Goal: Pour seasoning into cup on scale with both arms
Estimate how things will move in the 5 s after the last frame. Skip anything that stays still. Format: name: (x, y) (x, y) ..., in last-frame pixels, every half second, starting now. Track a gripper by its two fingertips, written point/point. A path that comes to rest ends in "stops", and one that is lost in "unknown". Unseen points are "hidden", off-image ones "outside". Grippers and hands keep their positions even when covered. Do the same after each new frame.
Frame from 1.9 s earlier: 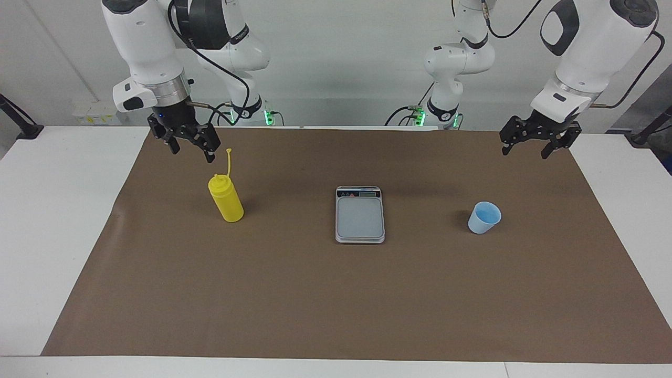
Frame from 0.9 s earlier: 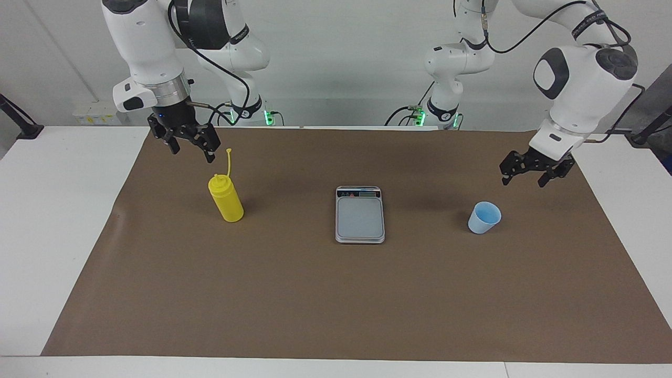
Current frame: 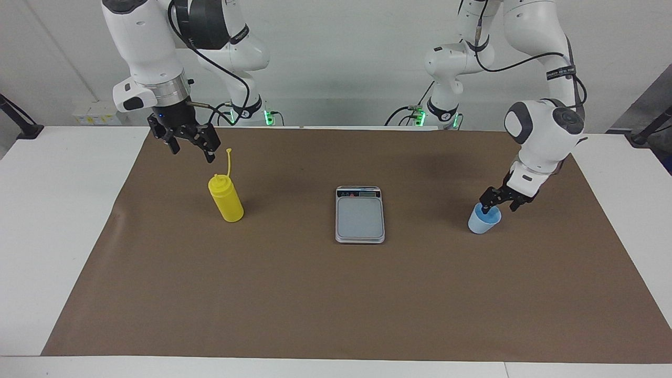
blue plastic cup: (484, 217) (484, 217) (488, 216) (458, 210) (417, 206) (372, 208) (363, 215) stops
robot's left gripper: (488, 211)/(514, 208) (487, 218)/(504, 216) (499, 217)/(500, 217) (489, 210)/(489, 210) (424, 206)/(425, 206) (383, 211)/(384, 211) (376, 216)/(376, 216) (377, 219)/(378, 219) (369, 218)/(395, 218) (424, 204)/(458, 203) (483, 187)/(519, 189)

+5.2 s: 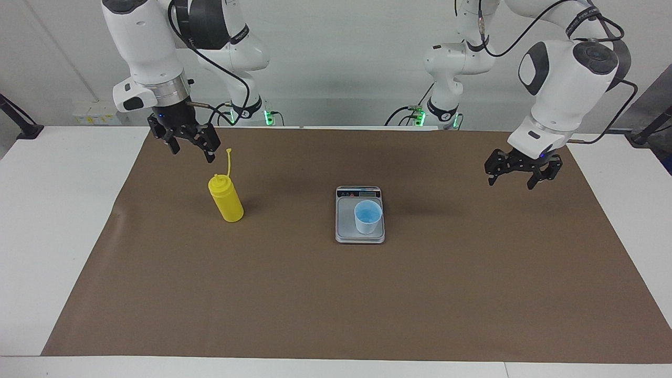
yellow squeeze bottle: (226, 197) (226, 197) (226, 197) (226, 197) (226, 197) (227, 197) (231, 200) (239, 208) (259, 214) (283, 221) (299, 231)
robot's left gripper: (495, 182)/(531, 185) (509, 157)/(548, 160) (511, 150)/(549, 152) stops
robot's right gripper: (177, 151)/(210, 160) (178, 150)/(211, 158) (180, 147)/(204, 159) (187, 171)/(195, 194) (195, 190)/(198, 215) (216, 196)/(218, 220) (230, 188)/(233, 210) (236, 199)/(235, 216) (263, 212)/(262, 228) (288, 215)/(288, 231) (299, 227)/(300, 242)

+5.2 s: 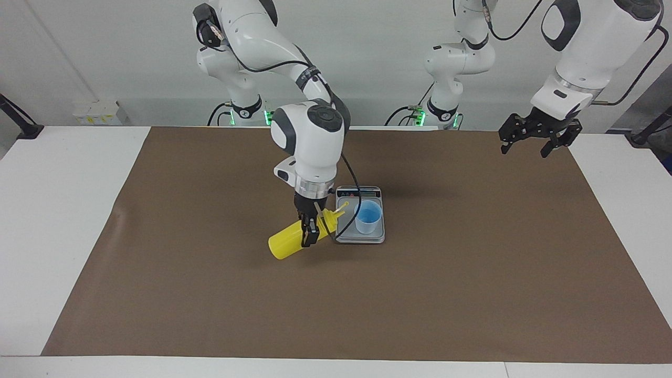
yellow squeeze bottle: (303, 234) (311, 239) (318, 239) (325, 237) (330, 236) (332, 239) (320, 235) (303, 218) (277, 199) (244, 188) (227, 188)
robot's right gripper: (301, 231)/(304, 246) (306, 240)/(313, 254) (321, 234)/(333, 246) (319, 234)/(333, 245) (326, 236)/(342, 246) (327, 238)/(344, 247) (315, 239)/(328, 250) (303, 214)/(309, 226) (280, 194)/(284, 208) (247, 183)/(253, 198) (214, 180)/(217, 194)

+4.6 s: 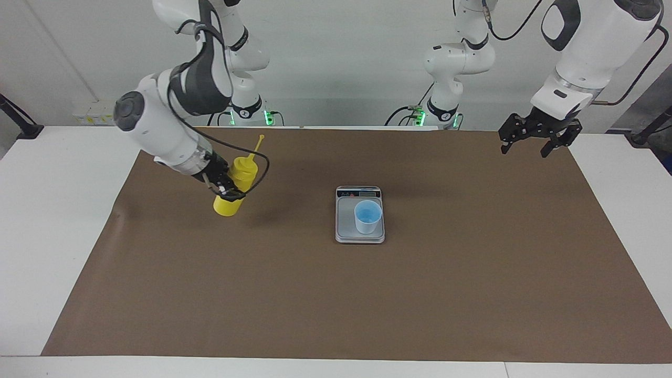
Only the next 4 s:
yellow squeeze bottle: (236, 186) (224, 189) (221, 198) (224, 207) stops
robot's right gripper: (236, 182)/(242, 196) (217, 181)/(219, 195) (227, 198)/(226, 212) (227, 195)/(224, 219) (196, 187)/(201, 209) (182, 171)/(199, 184) (191, 162)/(220, 169) (176, 152)/(210, 159) (177, 146)/(212, 152)

